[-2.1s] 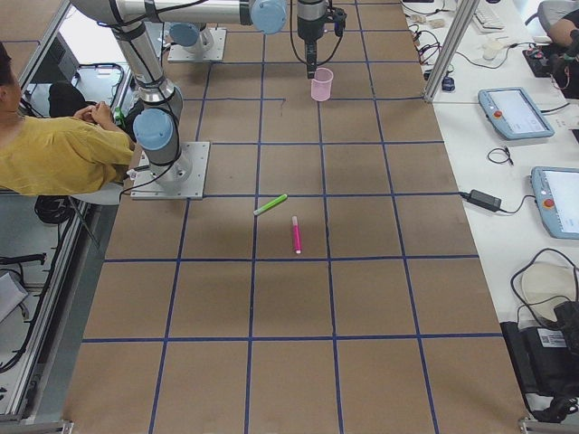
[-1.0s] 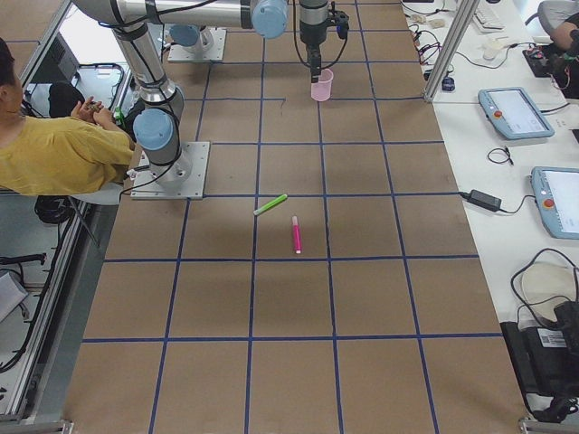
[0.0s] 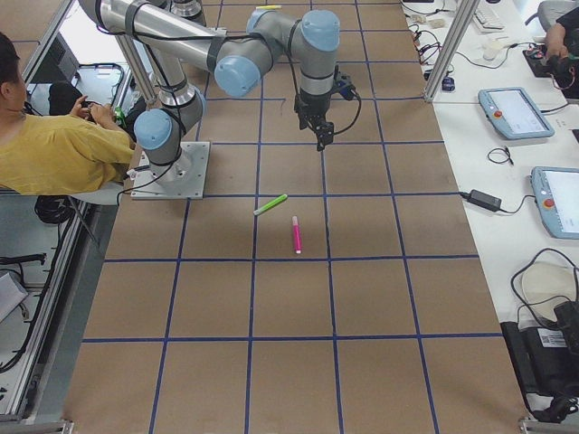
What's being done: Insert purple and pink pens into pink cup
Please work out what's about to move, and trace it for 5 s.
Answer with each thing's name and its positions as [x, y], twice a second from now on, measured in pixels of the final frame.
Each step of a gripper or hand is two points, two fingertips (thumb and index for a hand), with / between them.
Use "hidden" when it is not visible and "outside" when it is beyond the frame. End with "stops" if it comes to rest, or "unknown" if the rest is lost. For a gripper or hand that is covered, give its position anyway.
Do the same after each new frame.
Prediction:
pink pen: [296, 235] [296, 235] [296, 235] hidden hidden hidden hidden hidden hidden [308, 163] [312, 115]
purple pen: hidden [321, 24] [321, 24] [321, 24] [321, 24] [321, 24] [321, 24] [321, 22] [320, 18] [320, 13] [320, 8]
hand of person in yellow on the left: [81, 104]/[87, 97] [76, 100]/[83, 95] [71, 98]/[79, 93] [70, 97]/[77, 92] [69, 97]/[76, 91] [68, 97]/[74, 91] [68, 98]/[75, 92] [71, 102]/[79, 98] [75, 107]/[84, 105] stops
hand of person in yellow on the right: [90, 109]/[93, 103] [84, 110]/[78, 105] [81, 110]/[76, 106] [80, 109]/[75, 104] [79, 108]/[73, 103] [78, 107]/[72, 101] [80, 108]/[73, 102] [81, 109]/[77, 102] stops
robot's left gripper: outside outside [334, 1]/[322, 10] [335, 15]/[321, 21] [331, 23]/[317, 29] [329, 26]/[317, 31] [328, 29]/[318, 33] [325, 31]/[321, 33] [326, 27]/[324, 28] [328, 21]/[325, 22] [329, 14]/[327, 16]
robot's right gripper: [304, 129]/[320, 149] [291, 183]/[312, 205] [291, 225]/[316, 238] [292, 237]/[317, 240] [291, 240]/[316, 241] [289, 241]/[312, 240] [291, 242]/[307, 241] [295, 243]/[301, 243] [301, 222]/[306, 222] [307, 164]/[313, 165] [310, 110]/[315, 112]

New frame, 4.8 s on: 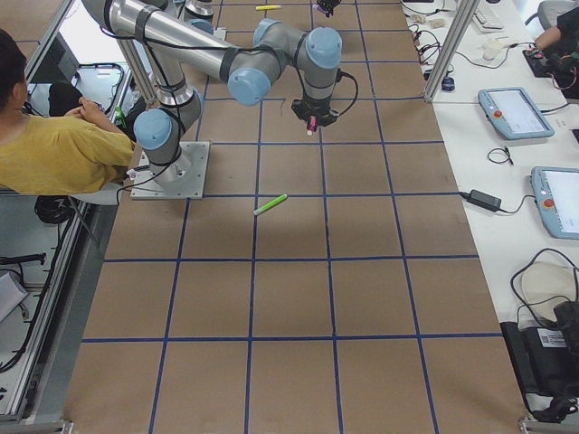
pink pen: [311, 124] [314, 97] [317, 71] [318, 69] [318, 73] [319, 77] [320, 81] stops
hand of person in yellow on the left: [76, 110]/[83, 108] [76, 111]/[83, 108] [76, 111]/[83, 108] [78, 111]/[86, 108] [81, 111]/[88, 108] [84, 112]/[91, 109] [85, 114]/[91, 111] stops
hand of person in yellow on the right: [81, 108]/[81, 99] [82, 109]/[82, 101] [83, 109]/[83, 102] [85, 110]/[86, 102] [87, 110]/[88, 102] [89, 111]/[92, 102] stops
robot's left gripper: [329, 16]/[326, 17] [329, 13]/[327, 14] [325, 13]/[323, 14] [325, 13]/[323, 14] [325, 13]/[323, 14] [325, 13]/[323, 14] [326, 13]/[323, 14] [327, 13]/[324, 14] [328, 26]/[326, 27] [343, 34]/[342, 35] [350, 43]/[349, 45]
robot's right gripper: [310, 126]/[315, 127] [310, 87]/[315, 88] [313, 68]/[317, 69] [315, 64]/[319, 64] [312, 71]/[316, 71] [311, 74]/[315, 74] [309, 72]/[321, 73] [318, 66]/[331, 67] [324, 62]/[336, 66] [317, 59]/[324, 68] [318, 55]/[321, 66]

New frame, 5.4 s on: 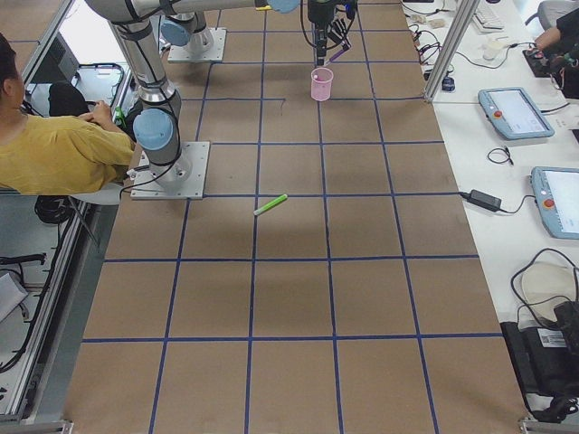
purple pen: [337, 55] [333, 61] [329, 68] [326, 74] stops
green-handled reacher tool: [119, 116] [119, 116] [119, 116] [119, 116] [119, 116] [119, 116] [119, 116] hidden hidden hidden [32, 47]
hand of person in yellow on the left: [87, 116]/[93, 114] outside outside outside outside outside outside outside [43, 110]/[54, 110] [47, 98]/[58, 96] [53, 80]/[64, 77]
hand of person in yellow on the right: [92, 112]/[98, 102] outside outside outside outside outside outside outside [116, 120]/[121, 113] [92, 99]/[94, 92] [59, 68]/[56, 61]
robot's left gripper: [348, 48]/[347, 50] [347, 55]/[346, 56] [344, 59]/[342, 61] [342, 63]/[338, 67] [342, 59]/[335, 67] [340, 53]/[333, 61] [336, 24]/[332, 33] outside/[316, 4] outside stops

